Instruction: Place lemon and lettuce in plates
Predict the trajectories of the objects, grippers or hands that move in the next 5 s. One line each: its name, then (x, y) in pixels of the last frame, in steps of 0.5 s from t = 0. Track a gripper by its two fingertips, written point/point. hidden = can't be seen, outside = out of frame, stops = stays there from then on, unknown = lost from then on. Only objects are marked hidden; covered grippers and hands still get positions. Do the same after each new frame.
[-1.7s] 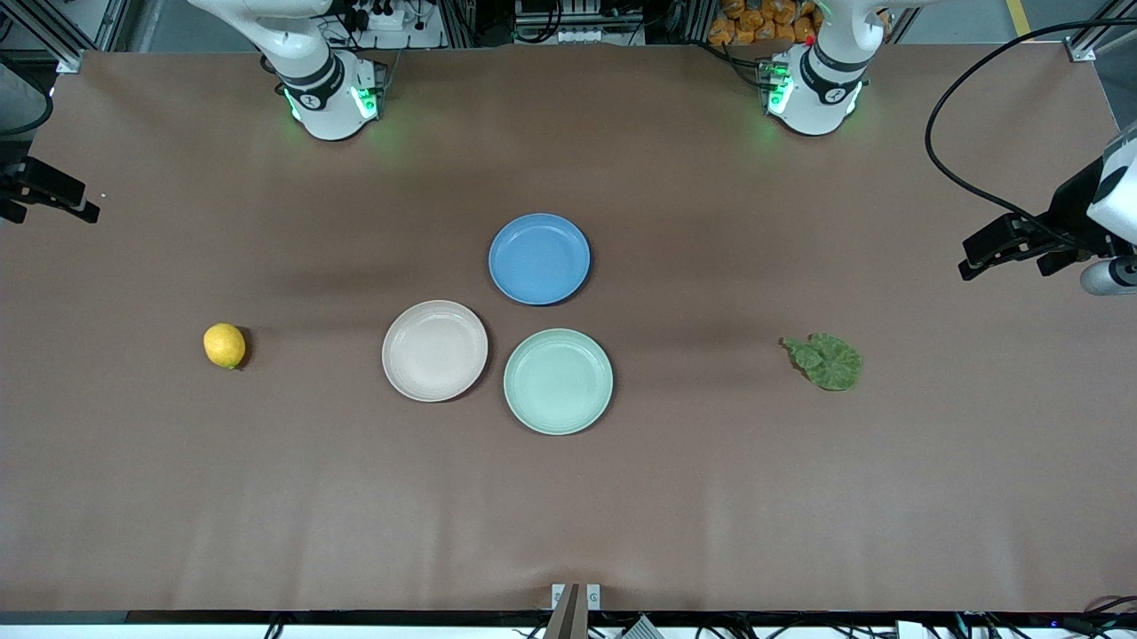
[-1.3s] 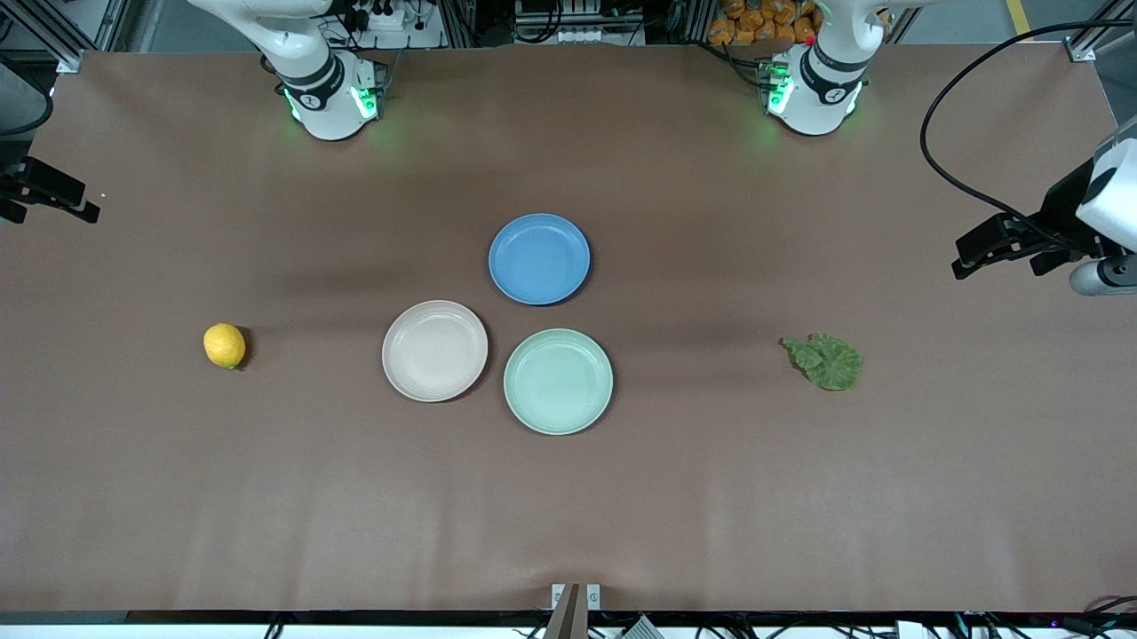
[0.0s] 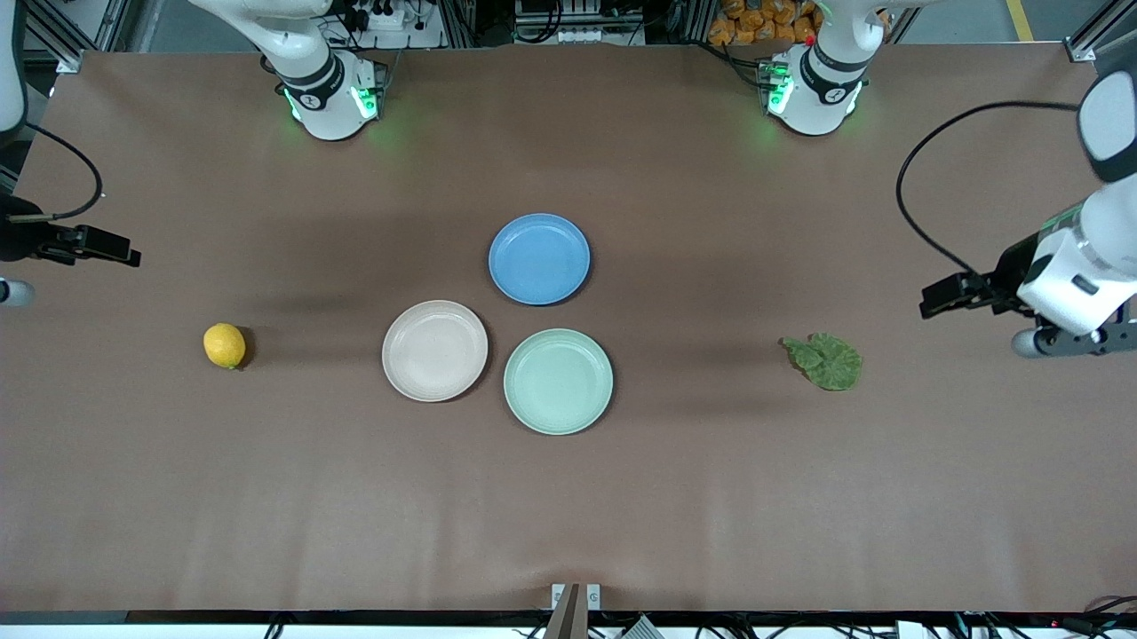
yellow lemon: (224, 346) (224, 346) (224, 346) (224, 346) (224, 346) (224, 346) (225, 347) (226, 348) (244, 346) (270, 344) (316, 344)
green lettuce leaf: (824, 360) (824, 360) (824, 360) (824, 360) (824, 360) (826, 360) (830, 359) (833, 359) (814, 355) (781, 349) (712, 339)
robot's left gripper: (925, 312)/(990, 307) (890, 353)/(947, 348) (846, 358)/(897, 353) (817, 365)/(864, 361) (807, 368)/(853, 365) (806, 370)/(850, 368) (819, 374)/(839, 374) (829, 376)/(834, 376) (820, 378)/(826, 378) (764, 373)/(769, 372) (711, 361)/(716, 360)
robot's right gripper: (77, 259)/(136, 260) (118, 266)/(172, 265) (138, 283)/(189, 279) (160, 305)/(206, 299) (180, 327)/(225, 320) (200, 339)/(243, 331) (199, 340)/(242, 332) (212, 341)/(242, 335) (227, 337)/(257, 333) (259, 335)/(288, 335) (307, 332)/(335, 339)

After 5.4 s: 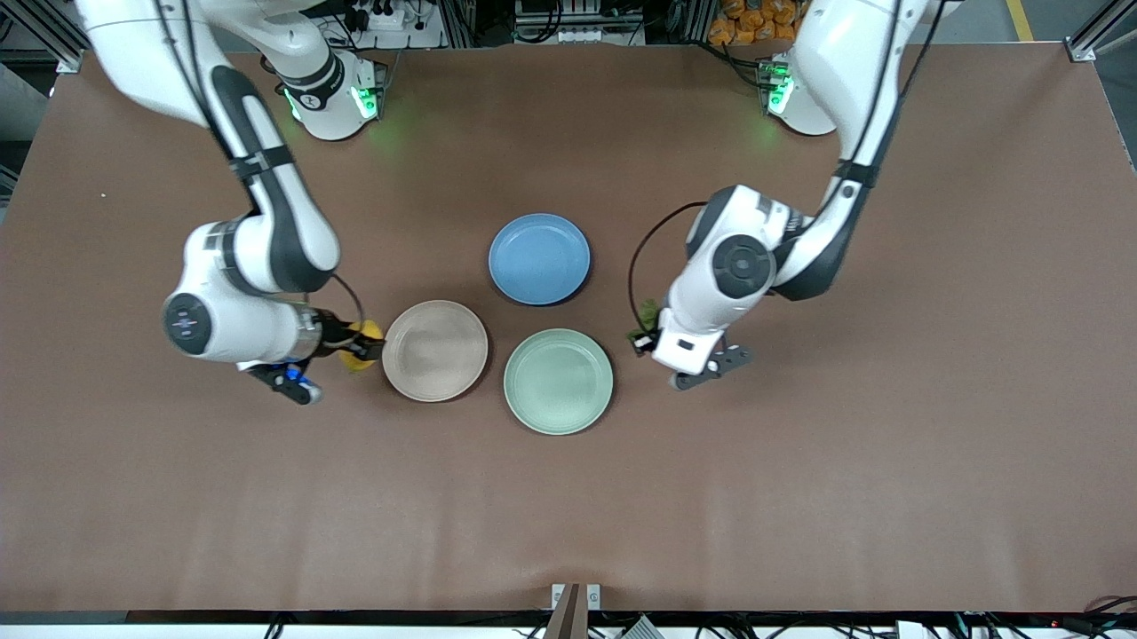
yellow lemon: (361, 344) (412, 345) (433, 344) (447, 338) stops
green lettuce leaf: (657, 330) (624, 340) (606, 354) (594, 362) (583, 371) (570, 382) stops
robot's left gripper: (654, 348)/(659, 345) (623, 362)/(627, 360) (602, 371)/(606, 368) (594, 373)/(599, 370) (580, 380)/(611, 361) (577, 385)/(615, 362) (595, 379)/(637, 357) (650, 384)/(696, 367) (722, 389)/(772, 382) (803, 388)/(856, 387) (838, 373)/(892, 371)
robot's right gripper: (352, 329)/(380, 344) (413, 326)/(438, 345) (428, 329)/(454, 352) (407, 329)/(444, 355) (360, 336)/(401, 356) (318, 339)/(360, 355) (256, 337)/(299, 347) (254, 327)/(299, 334) (254, 301)/(300, 306) (232, 265)/(279, 270) (196, 248)/(247, 253)

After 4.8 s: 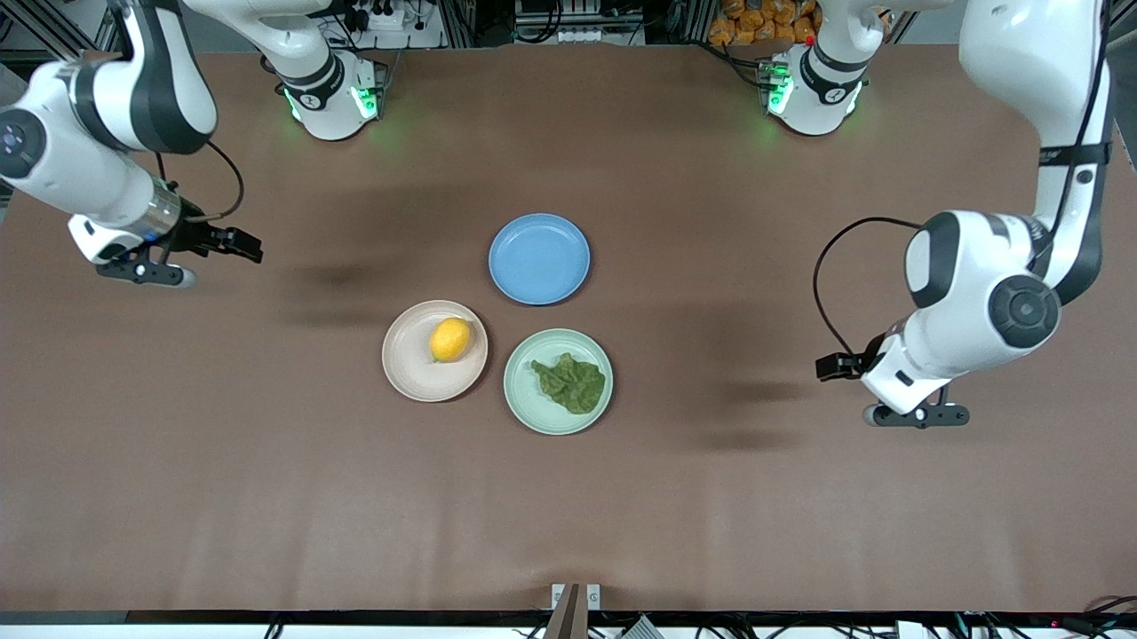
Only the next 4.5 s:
robot's left gripper: (825, 377)/(879, 376) (869, 353)/(925, 349) (892, 323)/(952, 320) (907, 276)/(974, 275) (921, 240)/(992, 242) (933, 231)/(1005, 232) stops
robot's right gripper: (208, 252)/(258, 257) (144, 243)/(201, 249) (87, 209)/(153, 214) (49, 190)/(121, 195) (54, 201)/(127, 206) (41, 214)/(115, 217) stops

